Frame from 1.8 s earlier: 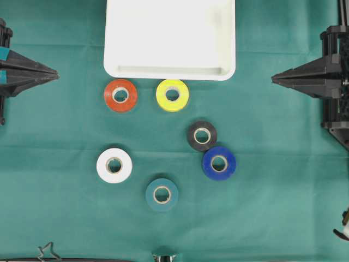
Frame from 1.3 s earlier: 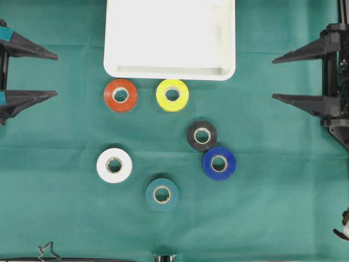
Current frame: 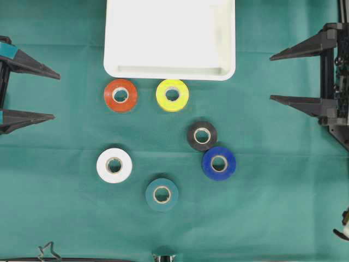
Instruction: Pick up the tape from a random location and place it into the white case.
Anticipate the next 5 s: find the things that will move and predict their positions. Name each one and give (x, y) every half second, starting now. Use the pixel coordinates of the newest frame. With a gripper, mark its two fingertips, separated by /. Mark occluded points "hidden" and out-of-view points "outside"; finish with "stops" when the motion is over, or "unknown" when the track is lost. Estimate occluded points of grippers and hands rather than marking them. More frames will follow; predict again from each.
robot's left gripper: (62, 74)/(52, 123) (99, 79)/(90, 129) (170, 88)/(162, 139) (223, 101)/(216, 153) (225, 105)/(218, 155) (228, 113)/(222, 160) (223, 117)/(217, 163) (222, 117)/(217, 163) (222, 117)/(217, 163) (216, 131)/(210, 174) (209, 134)/(204, 173)

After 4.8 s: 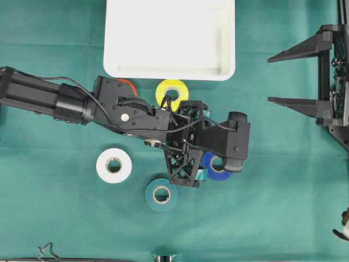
robot's left gripper: (210, 134)/(204, 174) (206, 133)/(201, 170) (203, 129)/(198, 165) (200, 136)/(196, 164) (197, 149)/(196, 155) (196, 149)/(195, 156) (202, 145)/(201, 153) (205, 139)/(203, 148) (205, 137)/(204, 146) stops

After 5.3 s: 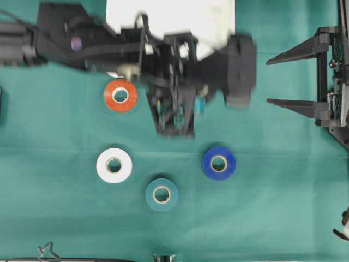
black tape roll: hidden (175, 11) hidden hidden hidden hidden hidden (162, 12) (163, 22) (165, 25) (166, 28)
robot's left gripper: (201, 101)/(200, 110) (178, 18)/(180, 26) outside outside outside outside outside/(172, 6) (170, 20)/(172, 27) (169, 30)/(171, 35) (171, 24)/(176, 41) (168, 17)/(179, 49)

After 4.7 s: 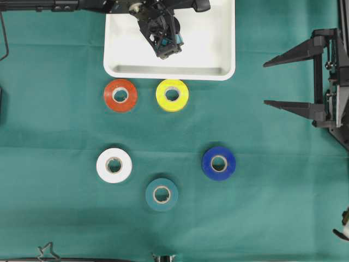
robot's left gripper: (168, 18)/(178, 49) (168, 14)/(179, 47) outside/(180, 24) (174, 5)/(184, 45) (177, 44)/(181, 84) (153, 33)/(156, 77) (93, 21)/(97, 69) (74, 32)/(77, 78) (69, 43)/(71, 86) stops

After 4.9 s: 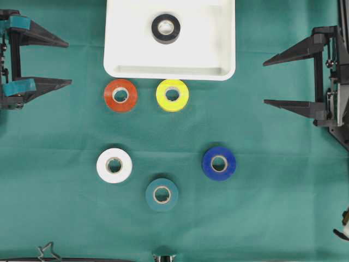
robot's right gripper: (267, 106)/(266, 59) (266, 97)/(266, 50) (250, 97)/(251, 49) (193, 93)/(194, 45) (156, 92)/(158, 44) (167, 98)/(170, 55) (174, 103)/(177, 61) (175, 104)/(177, 62) (174, 103)/(177, 62) (171, 113)/(173, 74) (169, 121)/(170, 86)

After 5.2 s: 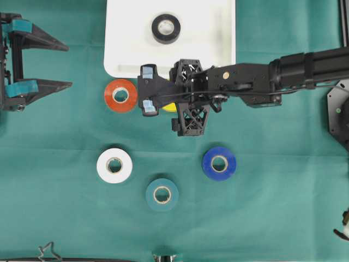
yellow tape roll: (172, 96) (172, 96) (172, 95) (172, 94) (172, 93) (173, 90) (177, 78) (178, 73) stops
robot's right gripper: (170, 123)/(172, 89) (170, 124)/(172, 91) (170, 113)/(171, 101) (170, 113)/(171, 101) (170, 113)/(171, 101) (168, 107)/(169, 93) (175, 93)/(176, 78) (178, 90)/(178, 74) stops

